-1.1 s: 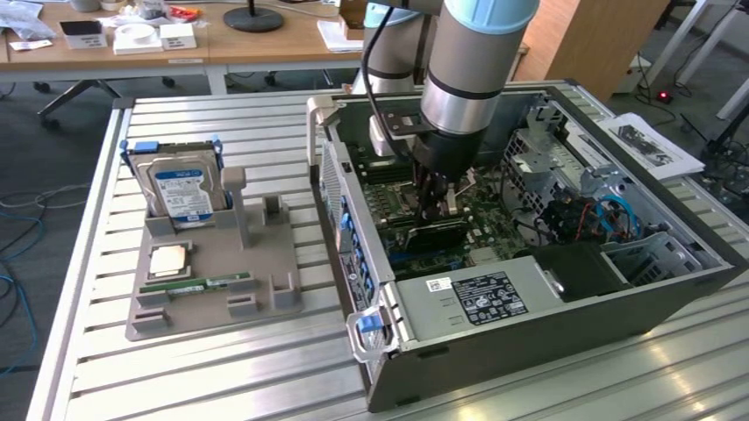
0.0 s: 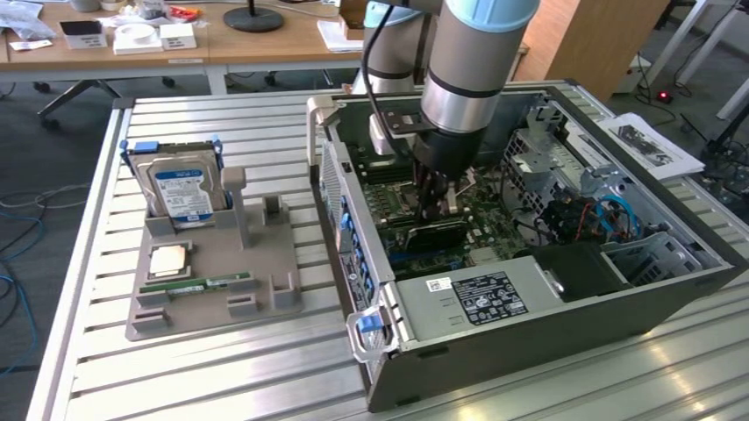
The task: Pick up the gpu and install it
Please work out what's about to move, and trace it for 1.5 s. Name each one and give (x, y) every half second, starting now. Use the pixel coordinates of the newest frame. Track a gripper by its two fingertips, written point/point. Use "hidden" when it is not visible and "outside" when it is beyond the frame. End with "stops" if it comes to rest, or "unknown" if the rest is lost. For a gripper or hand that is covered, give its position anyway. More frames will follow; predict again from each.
gripper: (423, 221)/(423, 222) (424, 217)/(424, 217) (426, 211)/(426, 211) (427, 206)/(427, 206)

